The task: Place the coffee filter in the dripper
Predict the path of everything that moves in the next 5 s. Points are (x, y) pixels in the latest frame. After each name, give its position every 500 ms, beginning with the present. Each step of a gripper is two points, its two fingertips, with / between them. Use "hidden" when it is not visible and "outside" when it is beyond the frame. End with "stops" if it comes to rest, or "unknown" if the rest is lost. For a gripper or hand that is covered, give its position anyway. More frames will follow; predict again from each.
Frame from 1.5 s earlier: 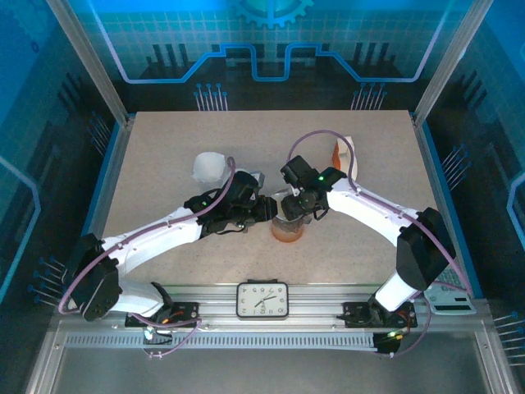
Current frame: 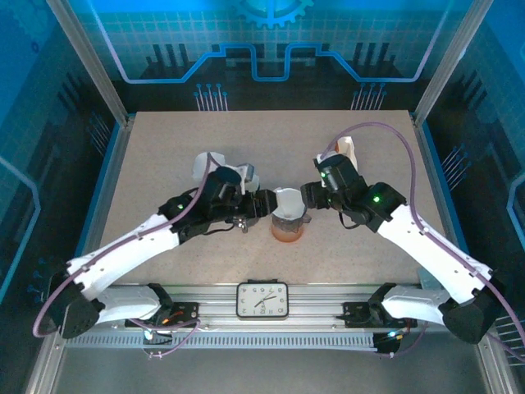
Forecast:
clear glass dripper with white filter: (211, 180) (211, 180) (211, 180) (211, 180) (216, 177) (228, 171) (238, 166) (243, 165) (248, 164) stops
robot's left gripper: (259, 202)/(276, 200) (185, 178)/(196, 171) (190, 215)/(190, 215) (196, 204)/(196, 204) (204, 204)/(204, 204) (213, 192)/(213, 192) (227, 181)/(227, 181) (234, 175)/(234, 175) (205, 166)/(205, 165) (171, 171)/(192, 155) (161, 189)/(189, 185)
robot's right gripper: (308, 190)/(331, 184) (312, 191)/(334, 186) (313, 190)/(335, 185) (313, 189)/(336, 185) (314, 190)/(337, 186) (314, 192)/(337, 188) (315, 193)/(338, 188) (315, 193)/(338, 189) (316, 191)/(339, 187) (316, 195)/(348, 191) (317, 196)/(349, 192)

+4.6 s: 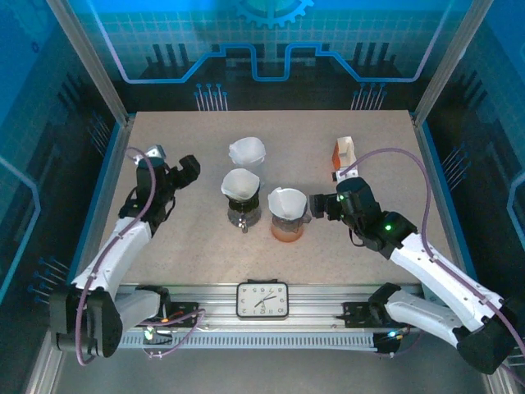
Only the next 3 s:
robot's left gripper: (167, 174)/(191, 161) (162, 190)/(190, 186) stops
robot's right gripper: (317, 196)/(349, 192) (317, 196)/(349, 192) (324, 190)/(357, 188) (354, 186)/(385, 189) (343, 189)/(372, 187) (343, 185)/(371, 183) (343, 183)/(372, 181)

